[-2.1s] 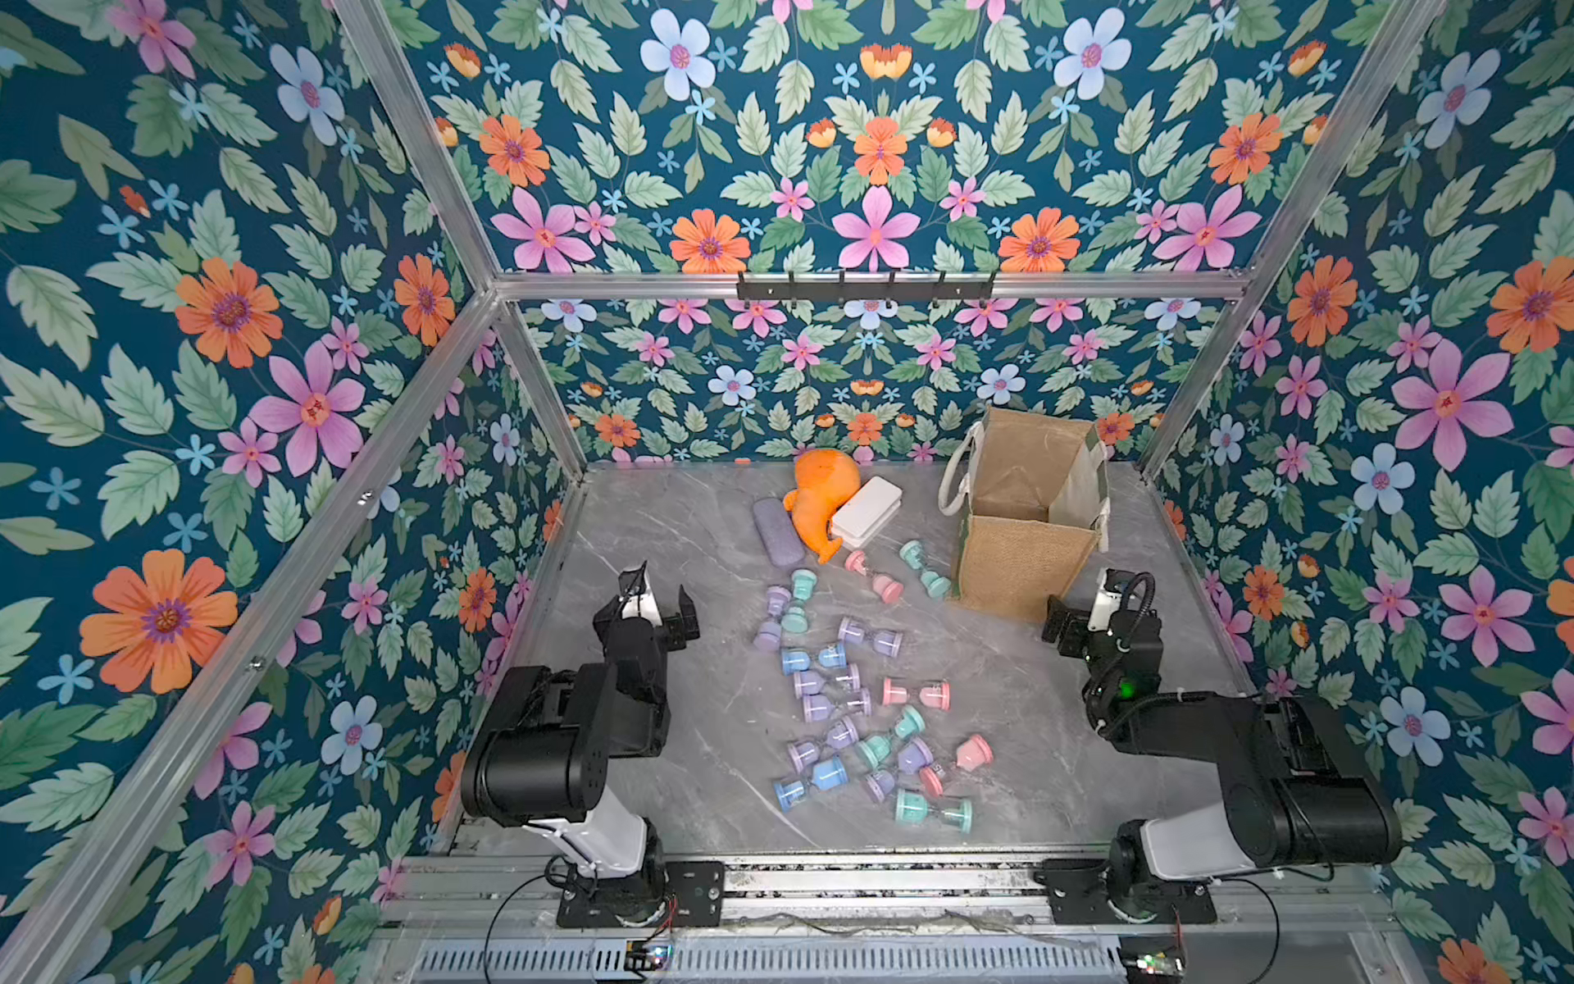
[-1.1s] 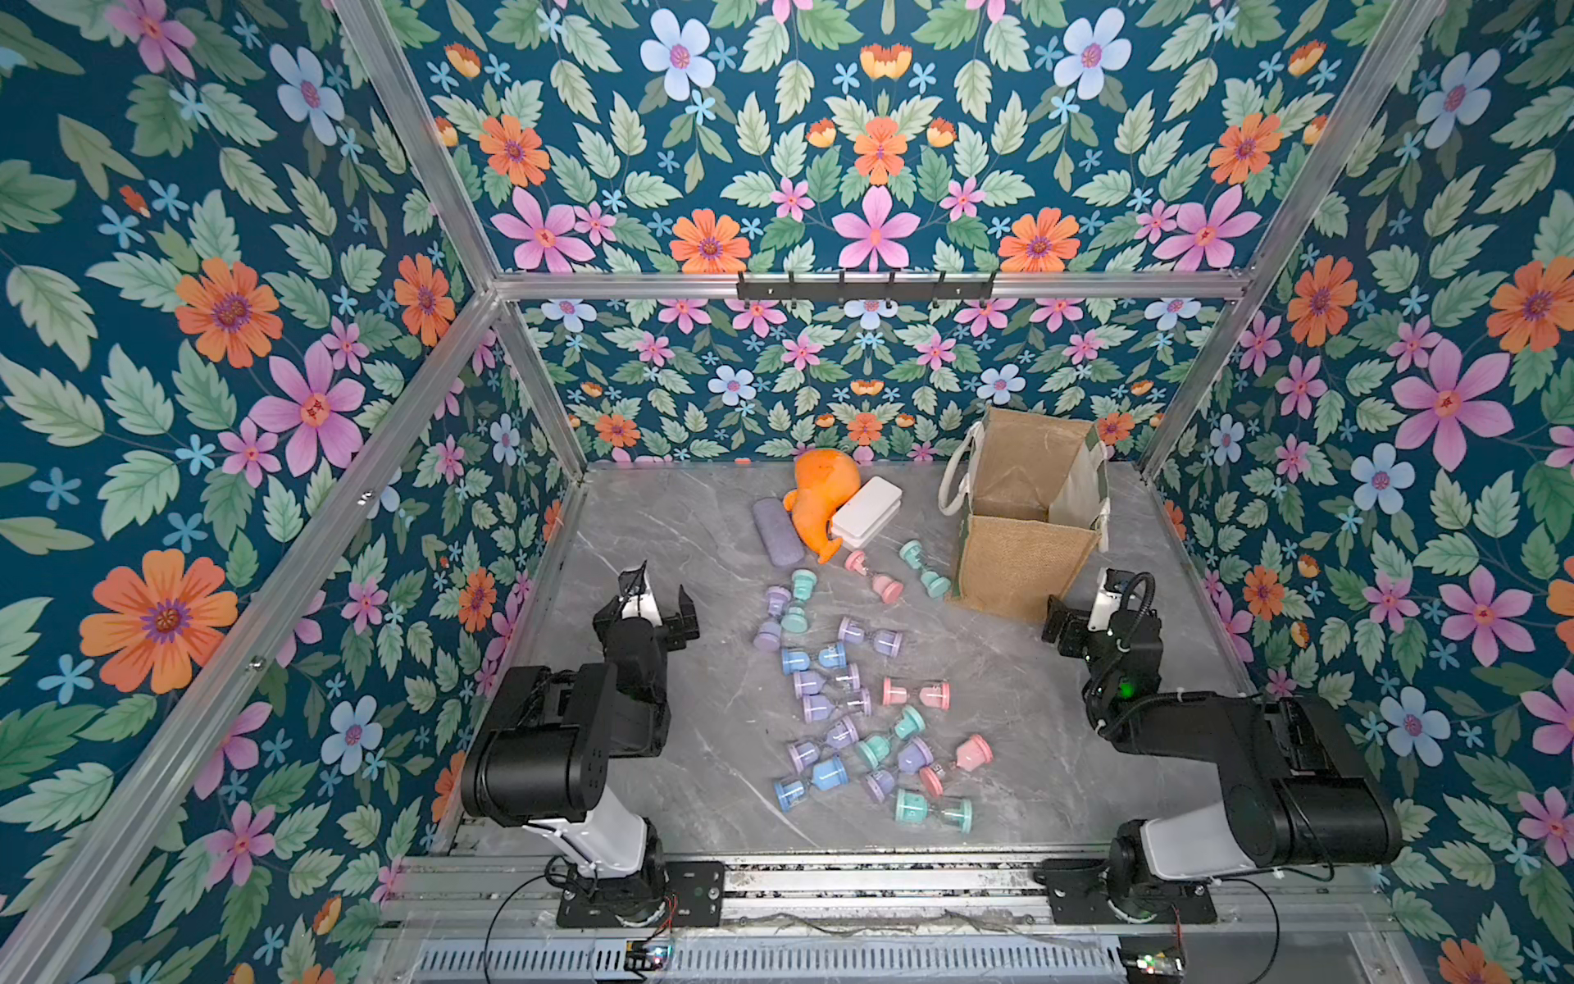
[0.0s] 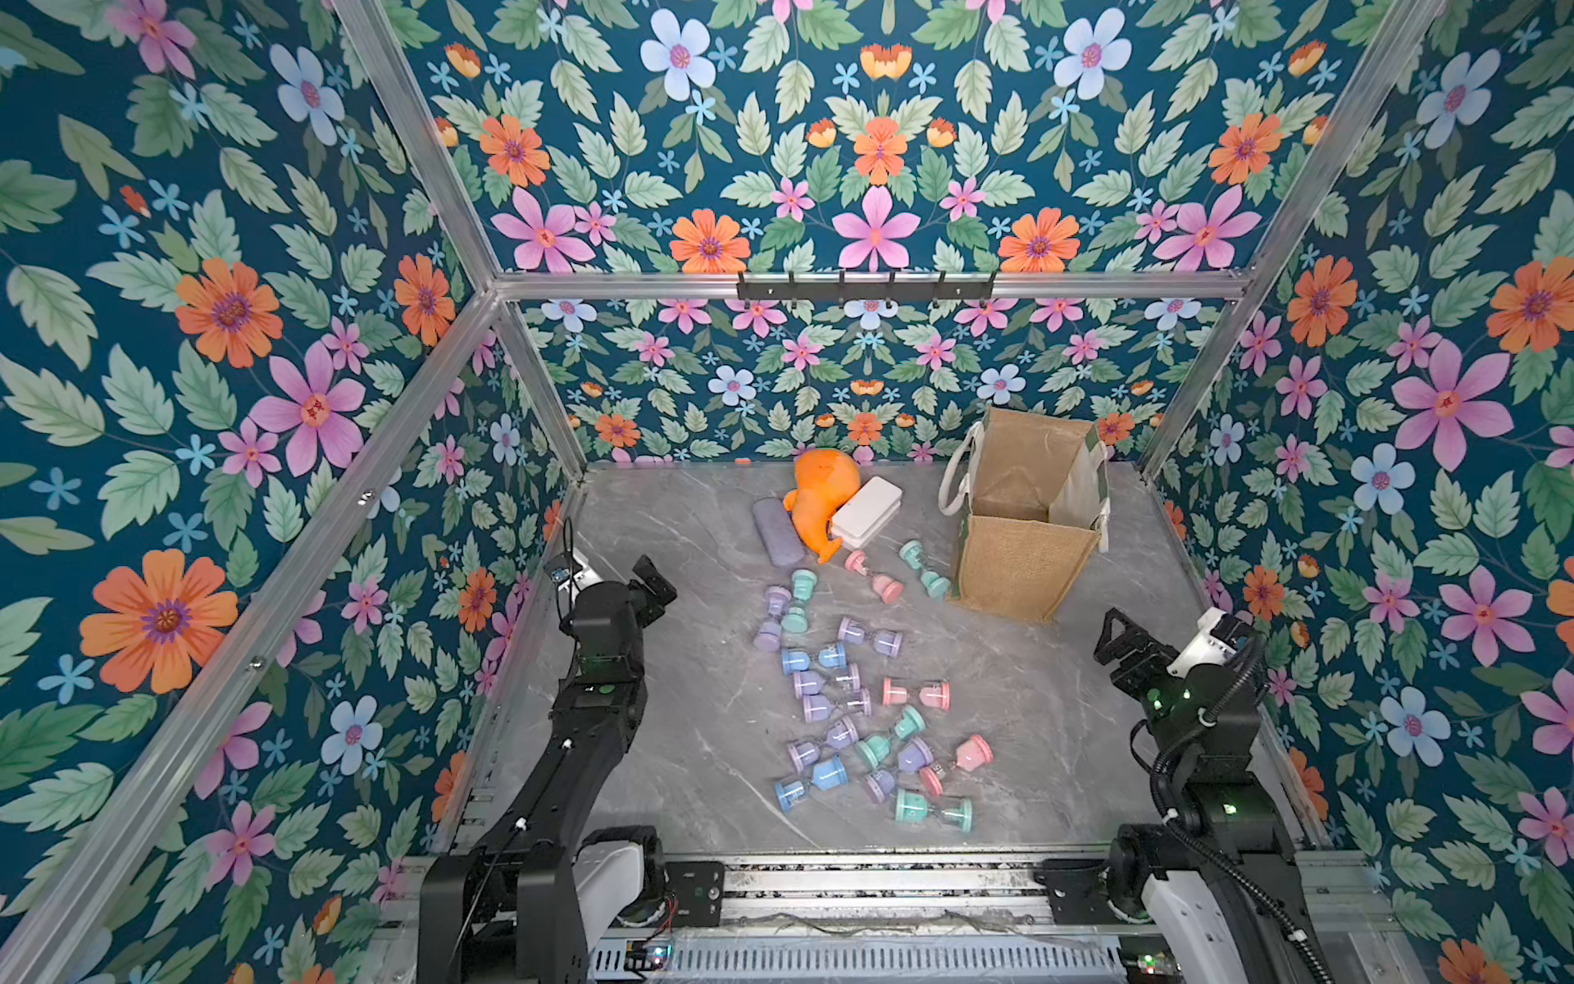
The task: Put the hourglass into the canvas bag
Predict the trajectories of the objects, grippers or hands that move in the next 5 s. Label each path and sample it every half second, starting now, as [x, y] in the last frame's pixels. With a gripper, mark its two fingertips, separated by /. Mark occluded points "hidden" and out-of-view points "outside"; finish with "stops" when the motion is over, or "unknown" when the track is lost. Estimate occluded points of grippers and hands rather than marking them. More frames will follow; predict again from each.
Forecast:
robot's left gripper: [591, 596]/[644, 559] [669, 604]/[721, 578] [753, 631]/[811, 624] [782, 653]/[841, 654] [779, 657]/[839, 658] [777, 656]/[837, 657] [776, 656]/[837, 657] [775, 654]/[836, 655] [779, 642]/[839, 642] [789, 618]/[852, 620] [830, 565]/[894, 572]
robot's right gripper: [1107, 612]/[1158, 645] [1028, 655]/[1089, 680] [974, 708]/[1041, 726] [936, 750]/[993, 778] [920, 764]/[963, 785] [913, 766]/[953, 783] [918, 768]/[952, 781] [922, 765]/[953, 777] [934, 720]/[964, 732] [971, 646]/[1001, 660] [1000, 534]/[1031, 547]

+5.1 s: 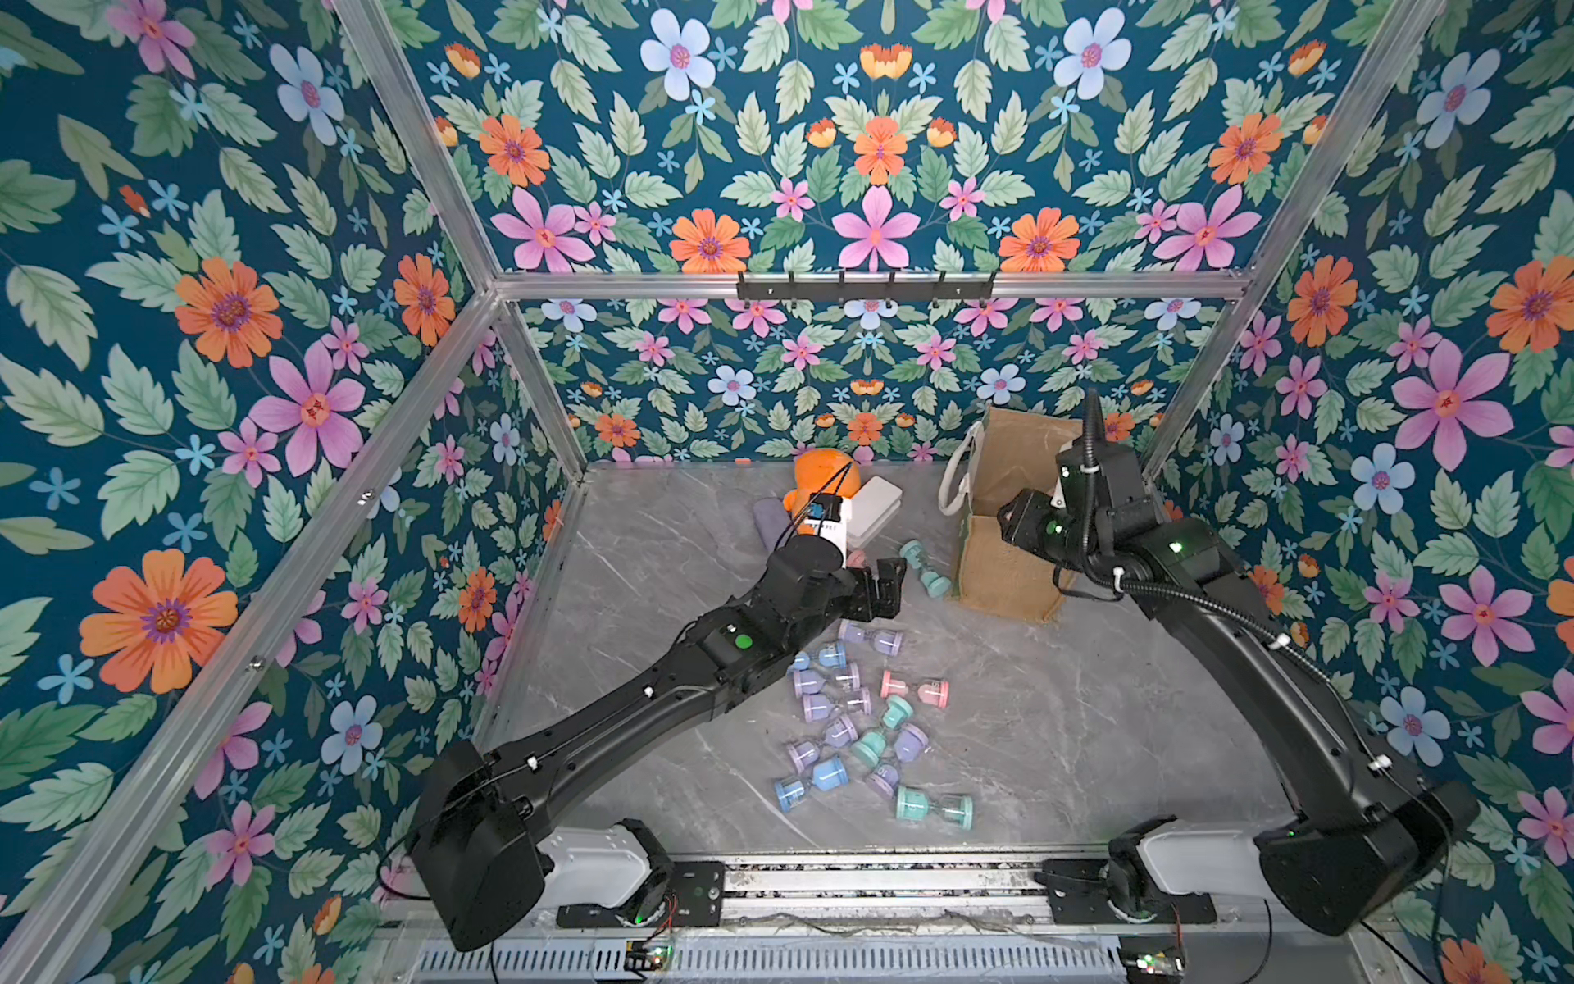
robot's left gripper: [839, 556]/[903, 563] [861, 526]/[924, 532] [847, 524]/[906, 525] [849, 529]/[908, 530] [849, 526]/[908, 526] [841, 526]/[901, 525] [816, 574]/[875, 573] [796, 617]/[854, 613] [794, 629]/[851, 624] stops
robot's right gripper: [1001, 514]/[1031, 527] [997, 472]/[1022, 485] [988, 496]/[1011, 507] [986, 516]/[1009, 527] [989, 504]/[1022, 518] [1000, 450]/[1044, 470] [972, 515]/[1025, 531] [929, 657]/[980, 651] [929, 698]/[971, 681] [923, 702]/[960, 681] [918, 700]/[949, 680]

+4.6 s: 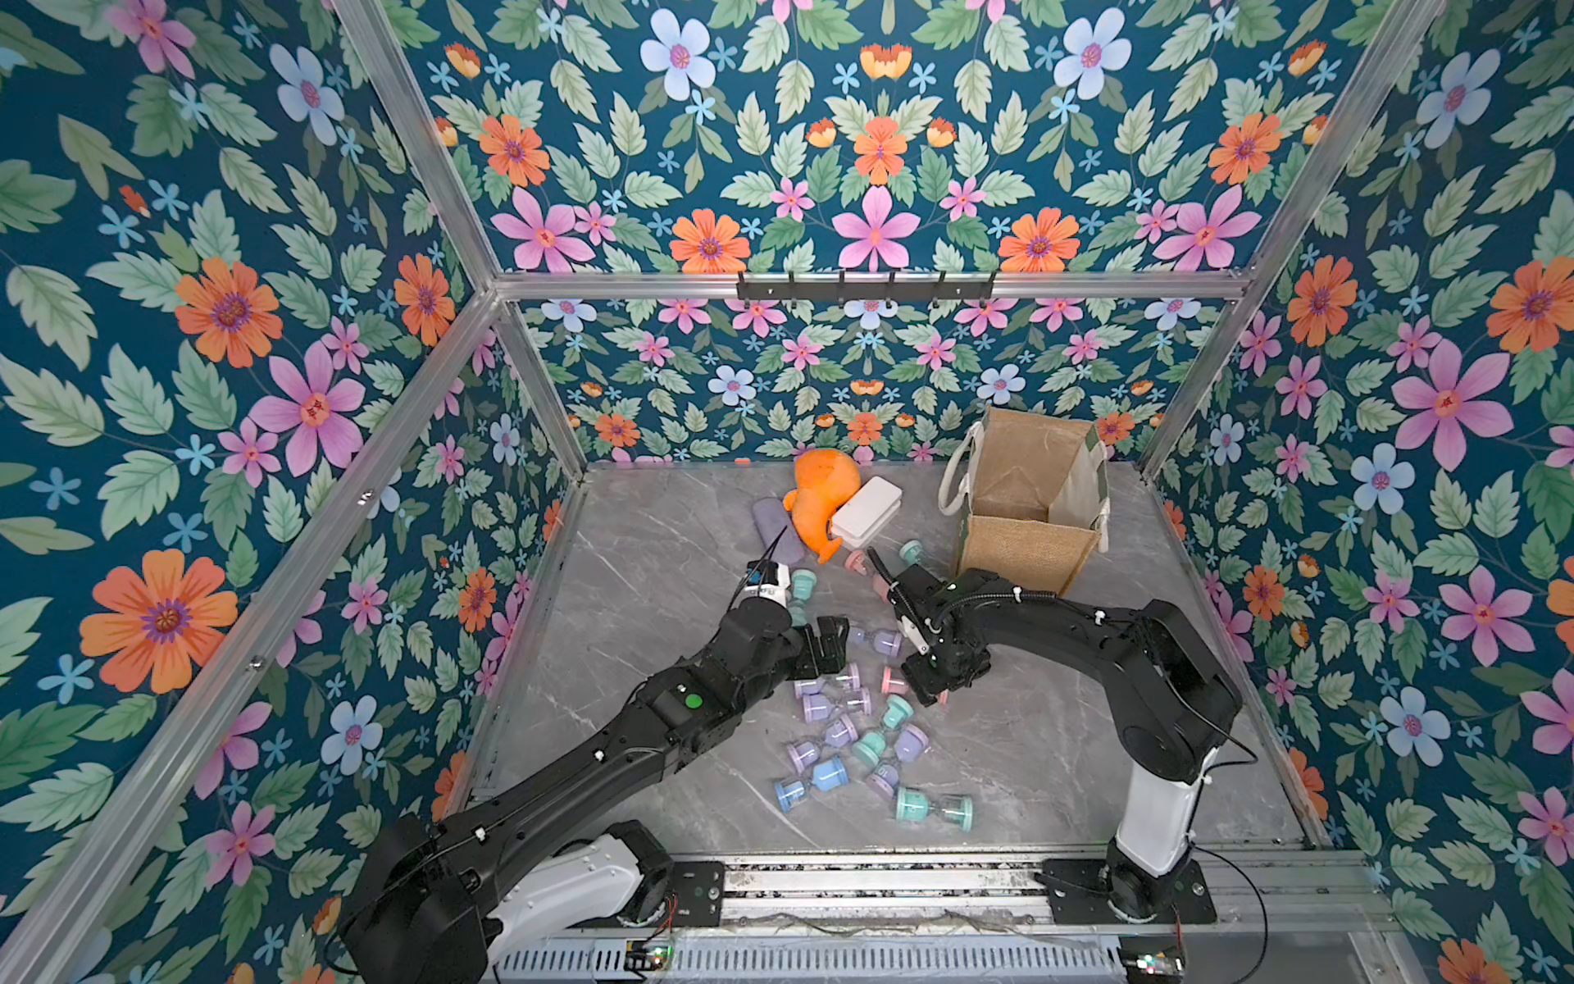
pink hourglass: [912, 689] [912, 689] [912, 689] [914, 684] [924, 658] [950, 583] [1010, 498] [1040, 464] [1032, 472] [1018, 491] hidden
robot's left gripper: [788, 628]/[847, 624] [787, 628]/[846, 625] [787, 629]/[847, 626] [786, 628]/[846, 625] [785, 625]/[845, 621] [803, 579]/[866, 578] [831, 536]/[895, 538] [860, 516]/[922, 519] stops
robot's right gripper: [922, 701]/[957, 680] [918, 702]/[949, 683] [918, 703]/[944, 686] [920, 700]/[944, 685] [923, 688]/[948, 676] [946, 611]/[974, 604] [997, 516]/[1028, 516] [1024, 491]/[1048, 494] [1011, 503]/[1033, 506] [1004, 523]/[1027, 526] [1003, 532]/[1030, 535]

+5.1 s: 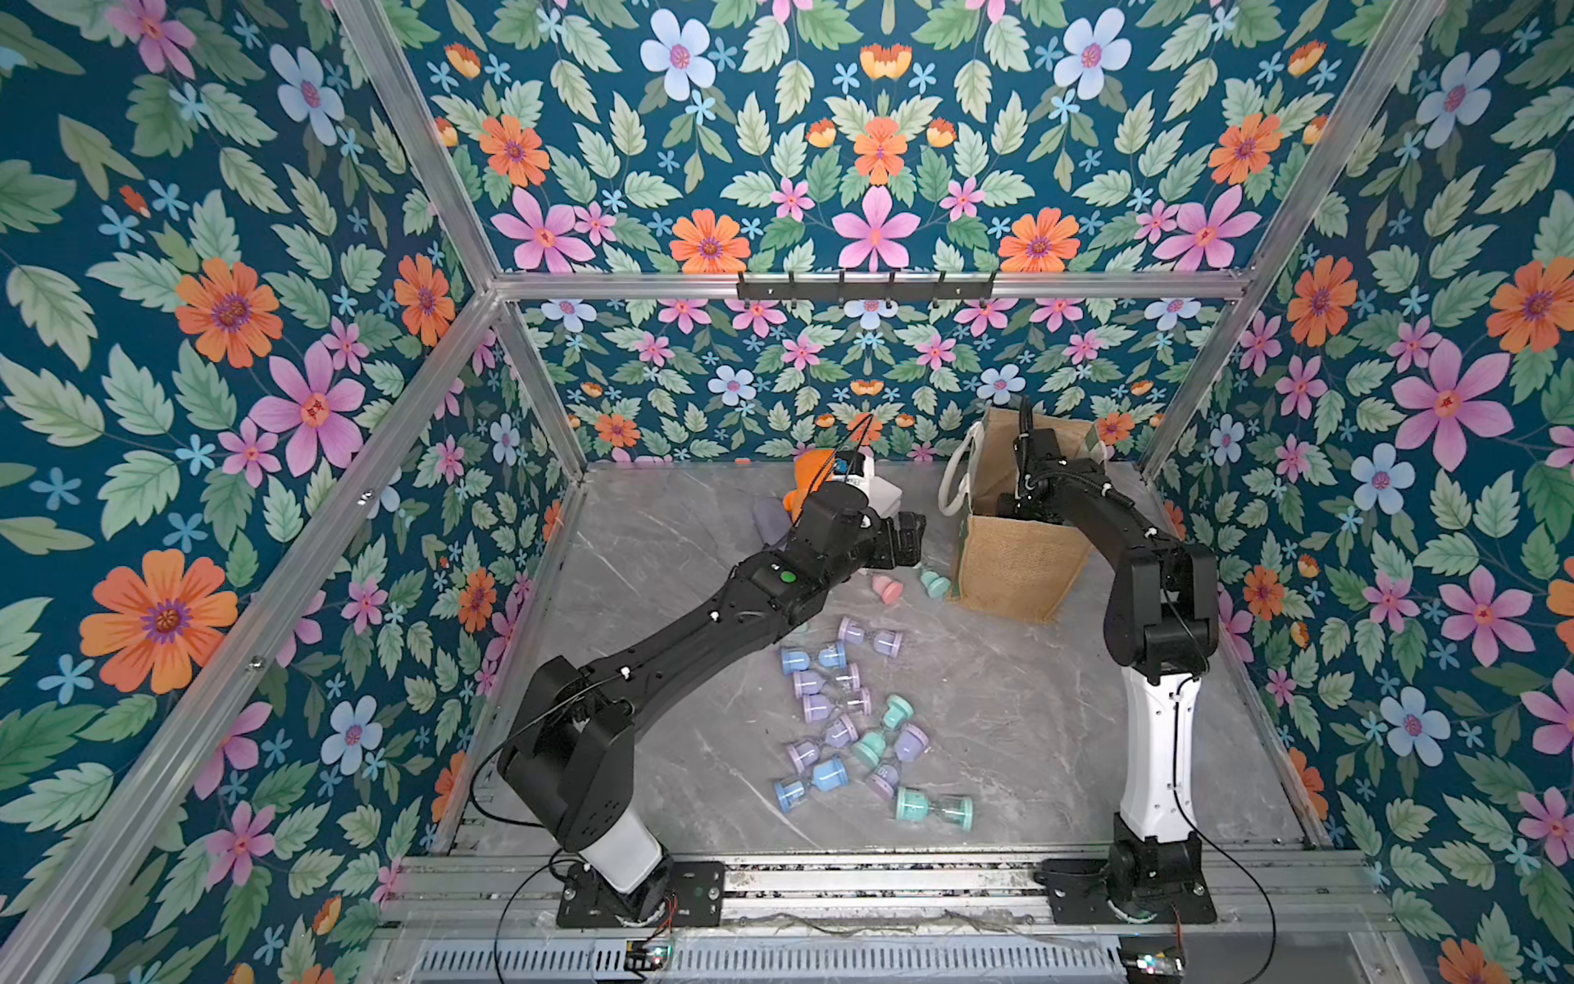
robot's left gripper: [863, 518]/[922, 519] [859, 517]/[919, 518] [843, 534]/[903, 535] [803, 571]/[864, 571] [777, 600]/[838, 596] stops
robot's right gripper: [1002, 530]/[1031, 533] [1001, 498]/[1041, 504] [1002, 460]/[1048, 473] [940, 549]/[995, 545] [886, 634]/[930, 617] [875, 649]/[910, 627] [870, 651]/[899, 629] [873, 653]/[896, 635] [877, 653]/[897, 638] [883, 638]/[902, 627] [889, 654]/[908, 642]

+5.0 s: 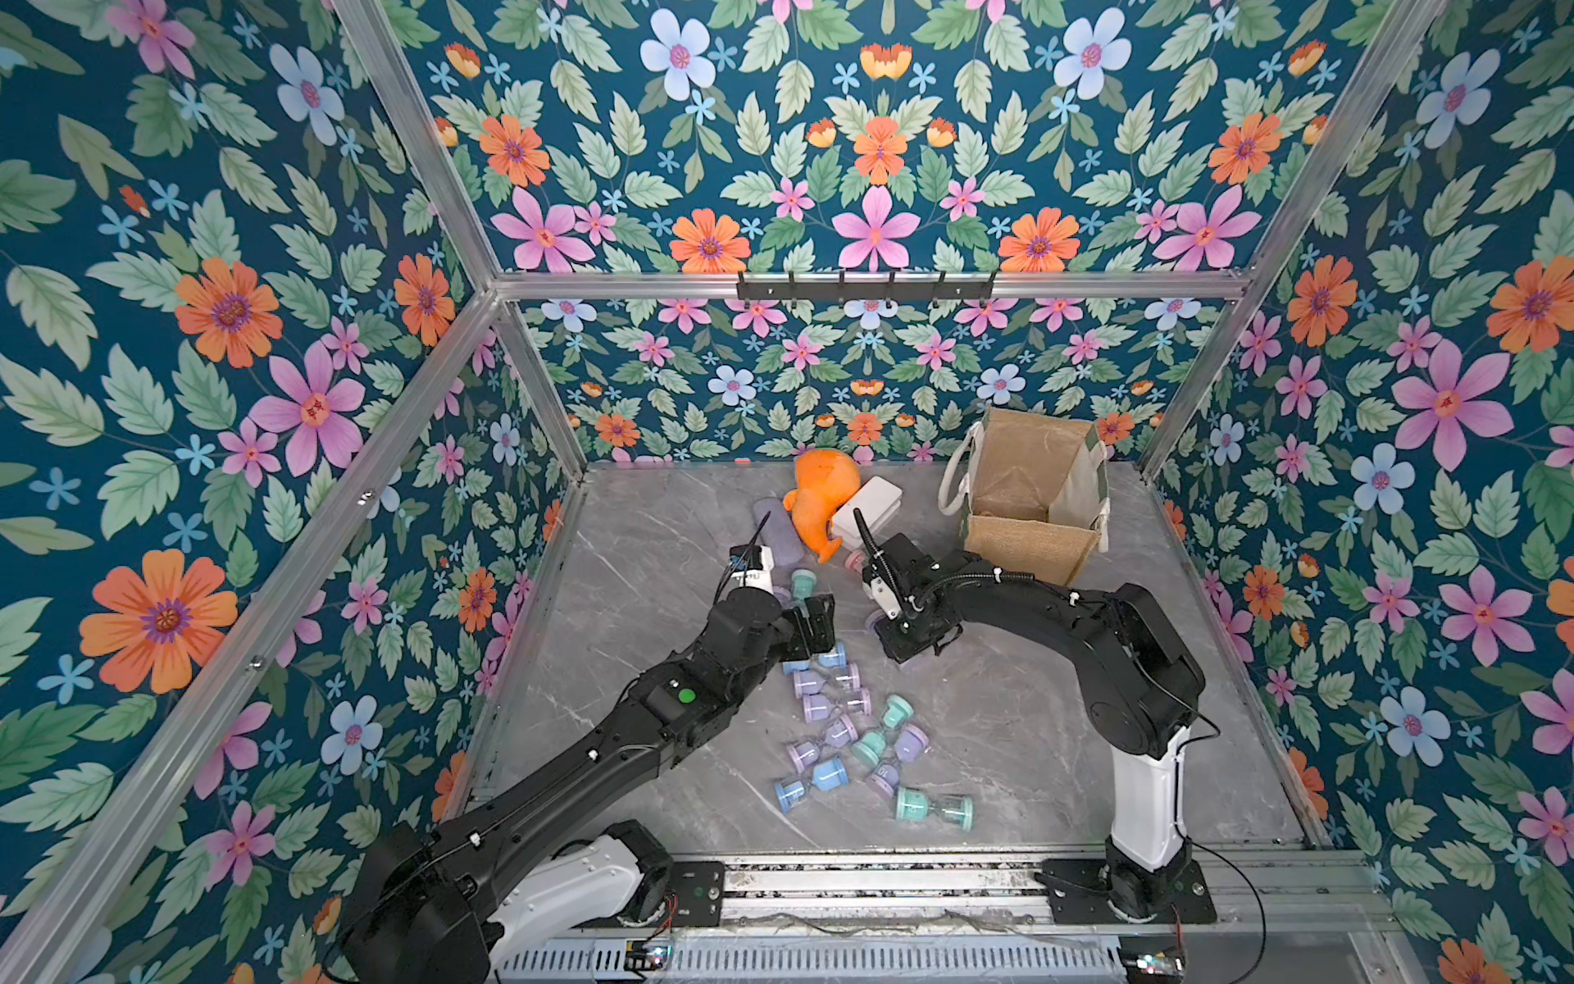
purple hourglass: [895, 632] [897, 634] [898, 633] [900, 607] [928, 531] [989, 485] [1019, 482] hidden hidden hidden hidden
robot's left gripper: [771, 606]/[832, 600] [772, 606]/[832, 600] [772, 606]/[832, 600] [774, 600]/[835, 594] [787, 575]/[849, 571] [825, 538]/[887, 539] [847, 527]/[908, 529] [850, 527]/[910, 529] [850, 525]/[911, 527] [846, 523]/[907, 524] [823, 533]/[884, 534]
robot's right gripper: [889, 654]/[908, 642] [894, 667]/[919, 652] [901, 669]/[922, 656] [895, 639]/[916, 628] [918, 568]/[941, 560] [990, 498]/[1016, 498] [1002, 504]/[1025, 506] [1002, 528]/[1024, 530] [996, 536]/[1023, 539] [1000, 512]/[1039, 517] [1001, 479]/[1046, 487]

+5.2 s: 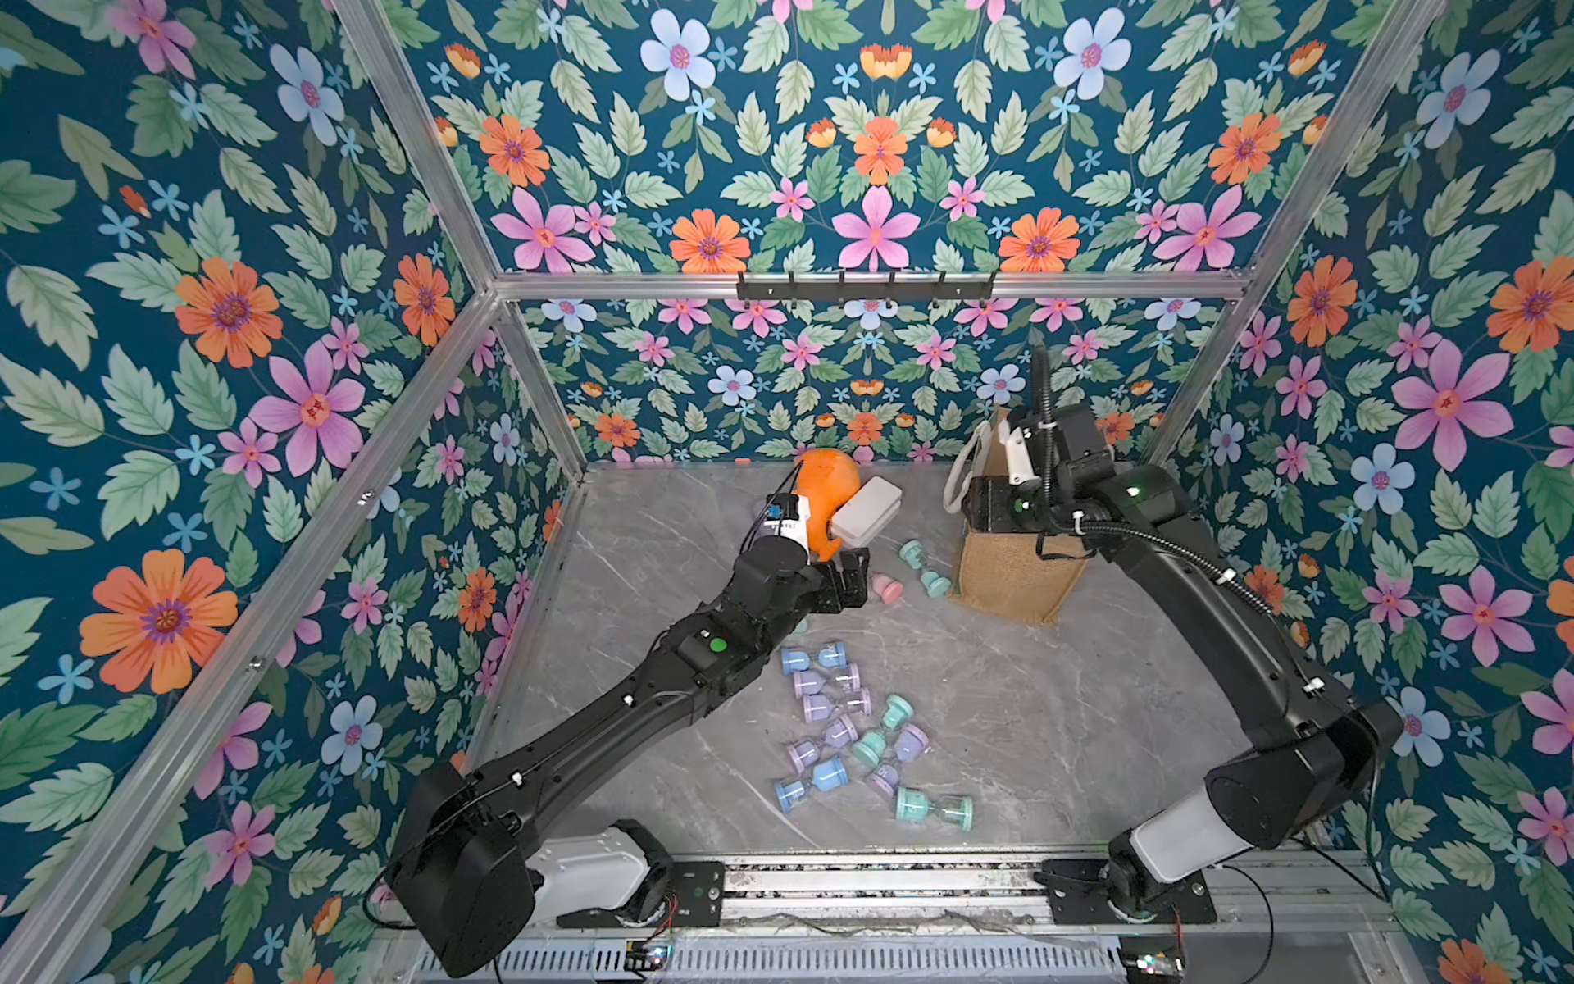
pink hourglass: [873, 576] [873, 576] [873, 576] [873, 576] [873, 576] [873, 575] [873, 571] [884, 545] [942, 490] [1028, 471] [1035, 487]
robot's left gripper: [804, 553]/[866, 552] [778, 582]/[840, 576] [770, 593]/[831, 583] [770, 592]/[831, 582] [771, 592]/[832, 582] [771, 591]/[832, 581] [771, 589]/[832, 579] [772, 575]/[834, 565] [801, 546]/[864, 543] [835, 536]/[896, 536] [846, 533]/[906, 533]
robot's right gripper: [965, 503]/[1013, 503] [889, 573]/[931, 563] [870, 587]/[909, 576] [869, 598]/[904, 587] [869, 604]/[899, 593] [872, 602]/[896, 593] [872, 589]/[892, 582] [879, 556]/[901, 550] [933, 497]/[958, 494] [1019, 475]/[1044, 477] [1034, 493]/[1056, 496]

